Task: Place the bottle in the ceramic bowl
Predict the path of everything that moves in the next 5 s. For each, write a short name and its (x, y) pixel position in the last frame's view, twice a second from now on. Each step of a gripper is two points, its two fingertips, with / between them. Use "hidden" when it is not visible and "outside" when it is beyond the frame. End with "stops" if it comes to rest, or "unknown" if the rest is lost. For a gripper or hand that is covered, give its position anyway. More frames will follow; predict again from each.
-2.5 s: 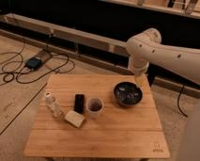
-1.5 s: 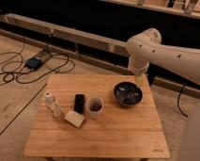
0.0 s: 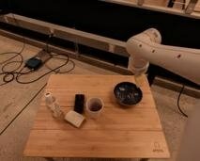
robot's right gripper: (138, 89)/(129, 72) (126, 88)/(117, 71) (109, 91)/(101, 73) (92, 92)/(85, 75) (79, 92)/(69, 75) (71, 94)/(55, 80) (69, 95)/(51, 82) (69, 95)/(51, 83) (67, 96)/(47, 86) (61, 98)/(41, 89) (58, 101)/(39, 95)

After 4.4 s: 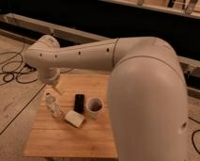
clear plastic bottle: (53, 106) (53, 106) (53, 106) (53, 106) (53, 106) (53, 106) (53, 106) (53, 105) (52, 104) (56, 98) (62, 89)
robot's right gripper: (62, 97)/(43, 88) (59, 100)/(39, 94) (57, 103)/(38, 98) (58, 105)/(39, 101) (58, 105)/(40, 101) (60, 107)/(42, 101) (58, 108)/(42, 103) (53, 106)/(48, 104) (52, 105)/(47, 103) (52, 100)/(47, 98) (60, 90)/(55, 88)

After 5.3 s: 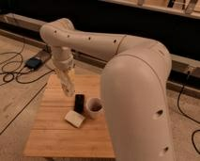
clear plastic bottle: (66, 84) (83, 80) (98, 78) (110, 76) (119, 76) (123, 79) (125, 84) (125, 88) (124, 94) (126, 94) (127, 95)
robot's right gripper: (68, 85)/(64, 82) (83, 81)/(79, 78) (99, 79)/(95, 76) (111, 77)/(107, 74) (120, 75)/(116, 72) (123, 79)/(119, 76) (128, 88)/(117, 78) (129, 91)/(115, 80) (128, 92)/(114, 80) (124, 89)/(110, 77) (122, 88)/(108, 76)

